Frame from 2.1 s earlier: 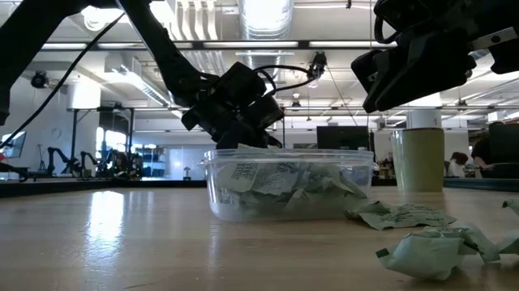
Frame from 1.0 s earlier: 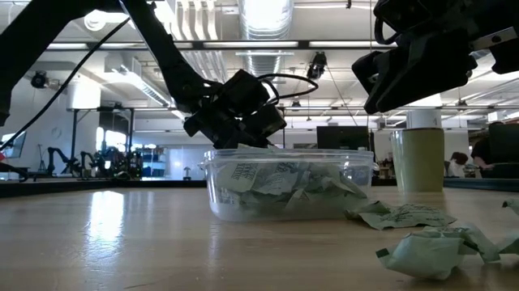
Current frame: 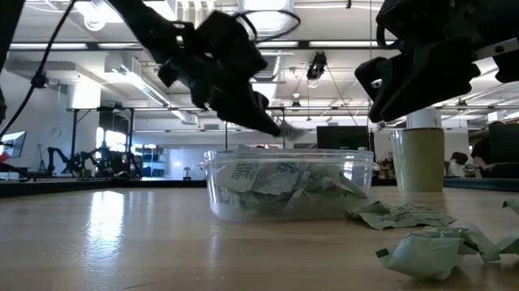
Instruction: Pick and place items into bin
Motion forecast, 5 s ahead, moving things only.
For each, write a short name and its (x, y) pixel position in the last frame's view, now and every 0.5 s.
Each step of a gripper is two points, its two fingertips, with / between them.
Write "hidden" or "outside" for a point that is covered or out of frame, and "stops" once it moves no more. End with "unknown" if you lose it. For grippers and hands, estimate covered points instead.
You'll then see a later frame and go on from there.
small pale green wrapper: (291, 132) (276, 102) (254, 103) (259, 139) (260, 164) (259, 169) stops
robot's left gripper: (279, 136)/(279, 136) (266, 110)/(266, 110) (237, 109)/(237, 109) (243, 149)/(243, 149) (253, 150)/(240, 147) (255, 106)/(238, 98) (255, 89)/(242, 83) (255, 91)/(243, 85) stops
robot's right gripper: (383, 119)/(374, 120) (391, 133)/(382, 133) (392, 137)/(384, 137) (393, 137)/(384, 137) (390, 143)/(383, 143) (370, 169)/(357, 162) (347, 203)/(338, 192) (344, 200)/(337, 192) (341, 200)/(338, 195) (338, 190)/(338, 190) (341, 164)/(341, 164)

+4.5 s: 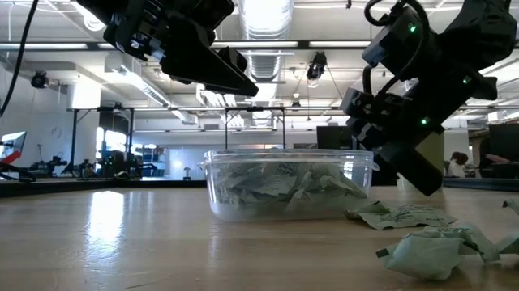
crumpled green wrapper: hidden hidden (344, 106) (344, 115) (346, 130) (351, 149) (353, 153) stops
robot's left gripper: (255, 92)/(243, 86) (254, 93)/(242, 87) (254, 94)/(241, 88) (254, 94)/(241, 88) (253, 95)/(240, 90) (254, 94)/(241, 88) (254, 95)/(241, 89) (250, 100)/(237, 95) stops
robot's right gripper: (338, 190)/(338, 190) (341, 164)/(341, 164) (357, 115)/(357, 115) (362, 108)/(362, 108) (353, 127)/(353, 127) (355, 130)/(345, 128) (350, 131)/(338, 127) (358, 140)/(352, 138) (399, 157)/(393, 156) (444, 149)/(434, 151) outside/(495, 137)

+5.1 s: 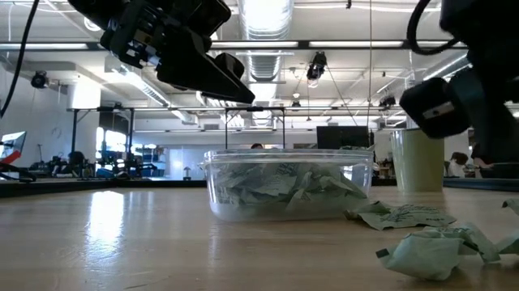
crumpled green wrapper: (354, 156) (354, 156) (354, 156) (354, 156) (354, 156) (354, 156) (354, 156) (354, 156) (353, 157) (352, 161) (352, 167)
crumpled green wrapper: (514, 208) (513, 207) (512, 207) (500, 200) (443, 165) (387, 130) (340, 106) (334, 127) (328, 148) (327, 175) (329, 177)
robot's right gripper: outside/(491, 156) outside/(484, 195) outside/(486, 197) outside/(498, 235) (478, 194)/(478, 194) (370, 139)/(370, 139) (309, 101)/(309, 101) (295, 138)/(295, 138) (303, 135)/(298, 134) (304, 141)/(295, 140) (307, 155)/(302, 155)

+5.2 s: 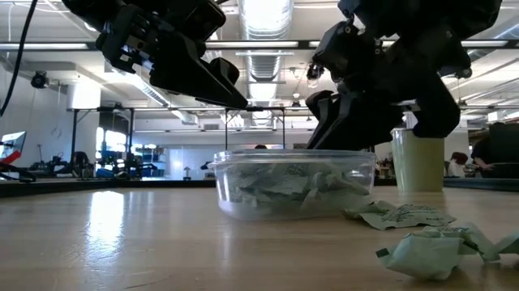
clear plastic container: (294, 184) (302, 169) (300, 176) (298, 183) stops
small pale green wrapper: (267, 169) (280, 152) (278, 162) (277, 172) (277, 172) (277, 172) (277, 172) (277, 172) hidden hidden hidden
crumpled green wrapper: (352, 170) (347, 163) (343, 169) (339, 175) (339, 175) (339, 175) (339, 175) (339, 175) hidden hidden hidden
crumpled green wrapper: (330, 177) (327, 166) (324, 172) (322, 178) (322, 178) (322, 178) (322, 178) (322, 178) hidden hidden hidden
robot's left gripper: (244, 105)/(230, 100) (243, 107)/(229, 102) (242, 107)/(229, 102) (241, 108)/(228, 103) (243, 81)/(225, 73) (278, 28)/(259, 16) (346, 83)/(336, 86) (379, 145)/(377, 152) (375, 191)/(370, 204) (374, 205)/(371, 217) (359, 217)/(359, 217)
robot's right gripper: (309, 162)/(305, 161) (307, 172)/(305, 171) (306, 159)/(305, 158) (337, 130)/(325, 132) outside/(492, 92) outside outside outside outside outside outside

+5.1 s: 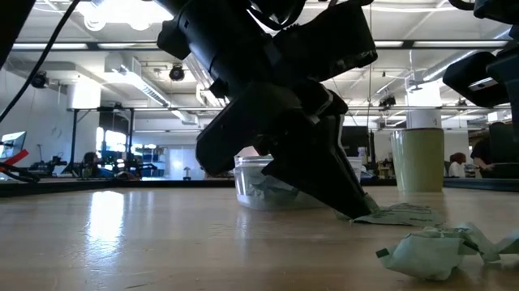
flat printed green wrapper: (401, 215) (360, 169) (253, 202) (210, 216) stops
printed green wrapper: (363, 209) (332, 171) (235, 199) (195, 211) (195, 211) (195, 211) (198, 210) (210, 179) (237, 155) (277, 169) (285, 172)
robot's left gripper: (359, 216)/(359, 217) (320, 169)/(320, 169) (192, 218)/(192, 218) (200, 198)/(185, 205) (190, 208)/(175, 216) (202, 200)/(188, 208) (196, 204)/(196, 204) (205, 179)/(205, 179) (238, 103)/(238, 103) (274, 109)/(274, 109) (274, 137)/(274, 137)

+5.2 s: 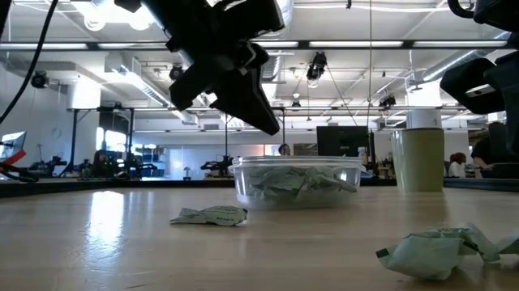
small pale green wrapper: hidden hidden hidden hidden hidden hidden hidden (304, 124) (302, 137) (302, 171) (302, 171)
robot's left gripper: (274, 132)/(274, 132) (283, 130)/(283, 130) (289, 125)/(289, 125) (298, 162)/(294, 162) (300, 186)/(296, 188) (294, 192)/(292, 195) (292, 182)/(292, 182) (297, 127)/(297, 127) (295, 134)/(295, 134) (295, 139)/(288, 140) (260, 131)/(247, 129)
robot's right gripper: outside outside (504, 151)/(490, 150) (480, 152)/(469, 152) (482, 153)/(470, 153) (482, 153)/(470, 152) (482, 153)/(470, 152) (485, 154)/(474, 154) (502, 161)/(490, 161) (502, 161)/(489, 161) outside

